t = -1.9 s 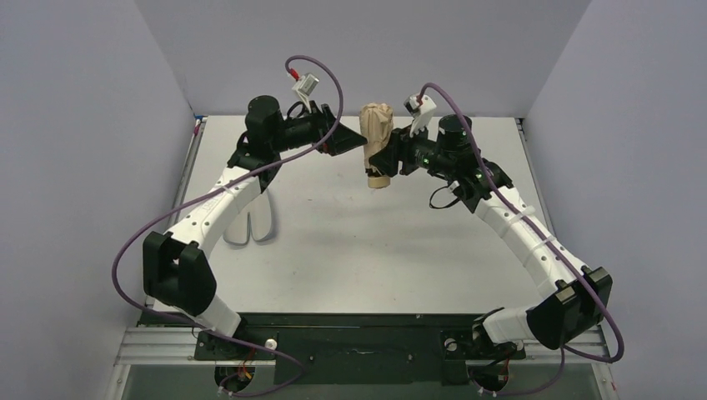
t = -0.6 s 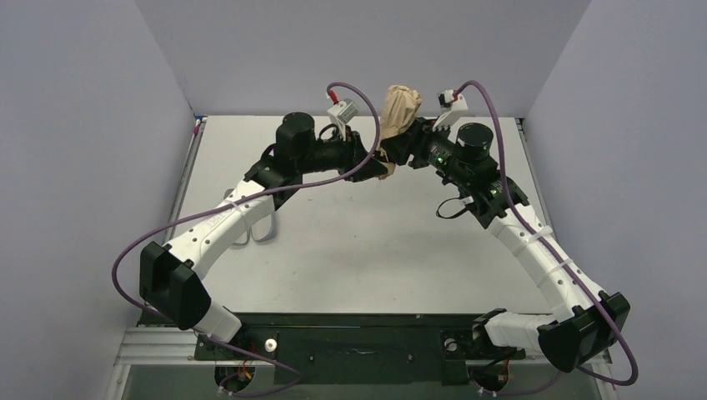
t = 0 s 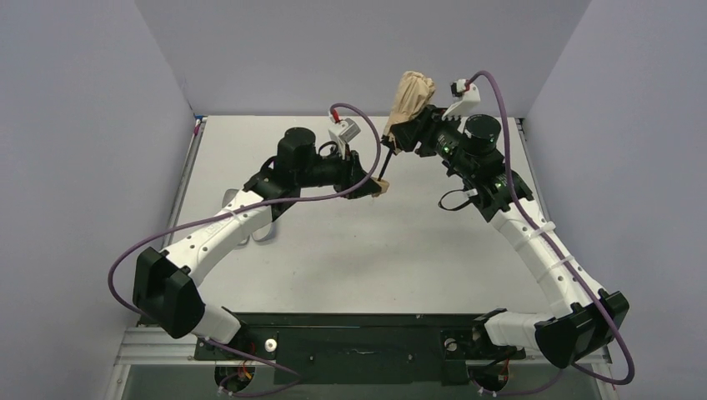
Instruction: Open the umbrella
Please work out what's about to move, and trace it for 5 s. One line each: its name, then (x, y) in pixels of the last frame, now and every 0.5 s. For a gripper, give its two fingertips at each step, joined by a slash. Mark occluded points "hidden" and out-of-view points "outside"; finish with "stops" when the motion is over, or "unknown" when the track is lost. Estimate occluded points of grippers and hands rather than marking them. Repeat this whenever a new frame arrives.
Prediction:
beige and black folding umbrella: (403, 123) (409, 118) (398, 136) (389, 130) (380, 122) (392, 127) (398, 129) (406, 126) (409, 126) (414, 127) (420, 128)
robot's left gripper: (377, 185)/(380, 188) (358, 163)/(378, 178) (367, 148)/(389, 165) (384, 156)/(397, 166) (377, 150)/(380, 151) (391, 159)/(392, 161) (396, 161)/(398, 167) (381, 171)/(391, 184) (379, 176)/(386, 186) (369, 200)/(376, 210) (357, 221)/(363, 231)
robot's right gripper: (394, 126)/(405, 126) (398, 123)/(409, 122) (388, 143)/(398, 142) (384, 144)/(395, 143) (386, 138)/(405, 135) (381, 134)/(396, 129) (382, 125)/(385, 124) (386, 120)/(393, 119) (391, 120)/(398, 119) (402, 112)/(409, 111) (409, 103)/(416, 103)

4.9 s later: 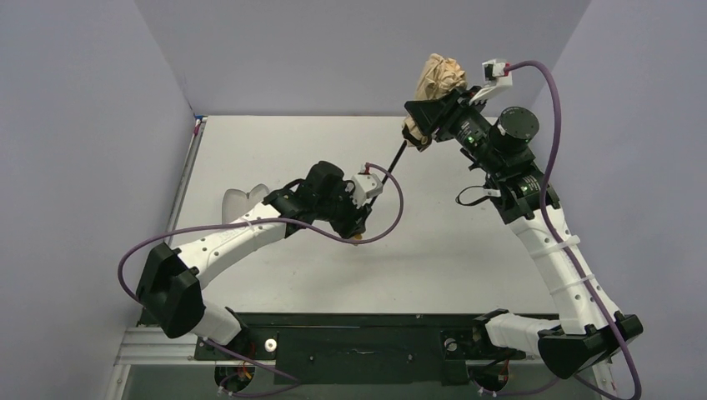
beige and black folding umbrella: (420, 127) (419, 130) (409, 139) (398, 148) (389, 146) (381, 142) (375, 140) (380, 156) (382, 164) (384, 157) (384, 163)
robot's left gripper: (358, 220)/(364, 230) (356, 225)/(361, 235) (355, 226)/(360, 237) (364, 169)/(381, 194) (376, 152)/(396, 172) (390, 158)/(393, 160) (376, 148)/(380, 150) (387, 168)/(389, 171) (388, 175)/(389, 178) (366, 142)/(375, 155) (372, 141)/(381, 158)
robot's right gripper: (409, 103)/(416, 102) (410, 106)/(417, 106) (408, 105)/(415, 106) (389, 125)/(394, 125) (374, 134)/(379, 132) (378, 133)/(385, 129) (398, 124)/(413, 121) (386, 124)/(401, 118) (378, 132)/(381, 130) (384, 121)/(389, 120) (383, 129)/(388, 128)

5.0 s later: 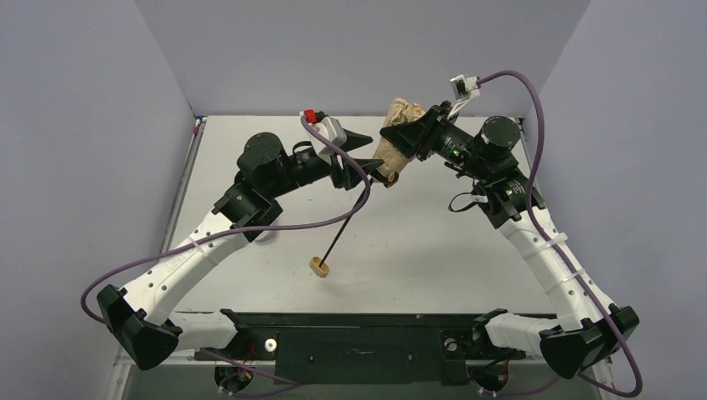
beige and black folding umbrella: (384, 164) (386, 164) (387, 161) (389, 161) (392, 153) (396, 144) (398, 145) (396, 151) (399, 146) (399, 132) (395, 132)
robot's left gripper: (374, 142)/(382, 159) (387, 153)/(389, 156) (390, 148)/(394, 157) (394, 152)/(394, 152) (413, 182)/(413, 182) (391, 161)/(402, 192) (339, 144)/(360, 165) (372, 166)/(377, 177) (381, 185)/(381, 185) (360, 153)/(377, 186) (367, 157)/(374, 169)
robot's right gripper: (383, 129)/(388, 128) (381, 130)/(386, 128) (383, 128)/(388, 126) (384, 127)/(390, 126) (391, 117)/(396, 116) (401, 109)/(406, 109) (398, 113)/(404, 110) (384, 126)/(388, 120) (393, 121)/(399, 117) (405, 93)/(411, 91) (394, 103)/(398, 100)

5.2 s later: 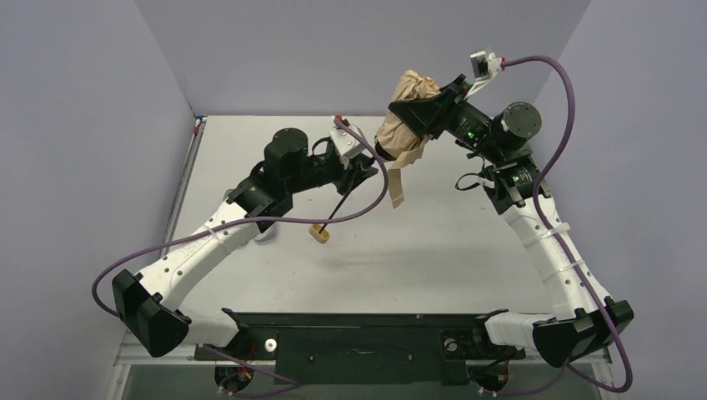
beige and black folding umbrella: (393, 134) (368, 98) (346, 71) (275, 34) (357, 98) (363, 79) (369, 61) (369, 56) (368, 54) (400, 53) (400, 65)
robot's left gripper: (375, 164)/(378, 169) (357, 135)/(358, 136) (348, 108)/(349, 109) (295, 60)/(295, 60) (319, 100)/(320, 100) (346, 79)/(347, 79) (351, 69)/(351, 69) (351, 64)/(352, 64) (351, 63)/(352, 63) (302, 68)/(324, 69) (283, 110)/(312, 117)
robot's right gripper: (391, 104)/(395, 100) (409, 94)/(425, 87) (409, 127)/(423, 125) (400, 149)/(417, 145) (412, 145)/(428, 145) (373, 152)/(388, 150) (324, 132)/(339, 130) (308, 136)/(314, 135) (300, 138)/(300, 138) (339, 139)/(339, 139) (371, 153)/(371, 153)

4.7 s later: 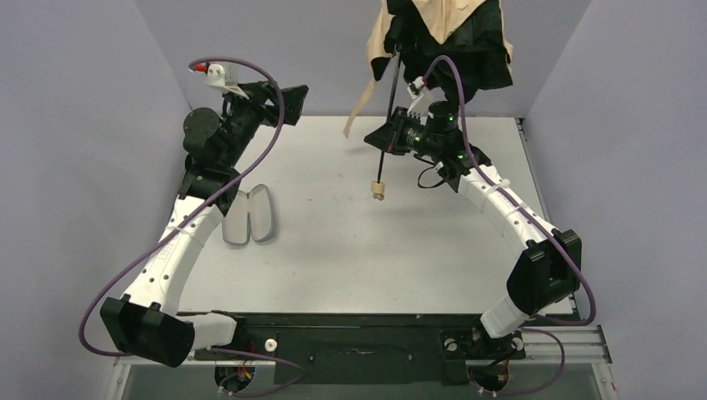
beige and black folding umbrella: (431, 55) (379, 72) (349, 80) (361, 76) (355, 81) (364, 87) (352, 96) (341, 108) (335, 116) (327, 106) (320, 97)
robot's left gripper: (278, 82)/(306, 86) (284, 113)/(315, 124) (308, 107)/(332, 123) (333, 93)/(349, 109) (306, 67)/(318, 76) (240, 68)/(260, 77) (346, 109)/(354, 130) (364, 121)/(364, 131) (354, 113)/(353, 116) (350, 109)/(350, 112) (347, 100)/(347, 104)
robot's right gripper: (363, 140)/(364, 140) (378, 148)/(378, 148) (364, 155)/(364, 155) (363, 152)/(364, 152) (369, 159)/(370, 159) (382, 162)/(383, 162) (372, 171)/(373, 171) (367, 187)/(367, 187) (371, 191)/(372, 191) (379, 181)/(379, 181) (382, 174)/(383, 174)

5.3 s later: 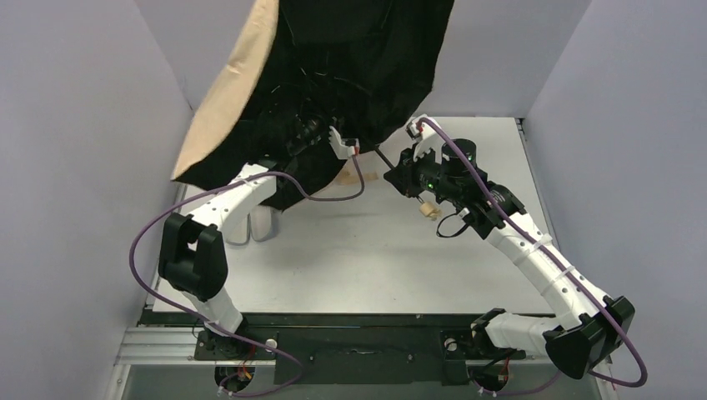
beige and black folding umbrella: (315, 91) (305, 79) (304, 79) (309, 92) (311, 98) (307, 103) (271, 130) (273, 139) (278, 139) stops
robot's left gripper: (333, 87)/(333, 91) (322, 71)/(322, 75) (319, 73)/(319, 76) (322, 73)/(323, 76) (322, 76)/(323, 79) (320, 96)/(321, 101) (333, 117)/(333, 125) (331, 130)/(333, 145) (317, 143)/(322, 170) (332, 161)/(333, 169) (323, 153)/(323, 155)
robot's right gripper: (385, 177)/(385, 177) (387, 175)/(388, 175) (384, 184)/(387, 181) (384, 192)/(388, 189) (374, 196)/(381, 190) (368, 190)/(375, 186) (372, 177)/(373, 177) (379, 184)/(379, 184) (382, 184)/(382, 184) stops

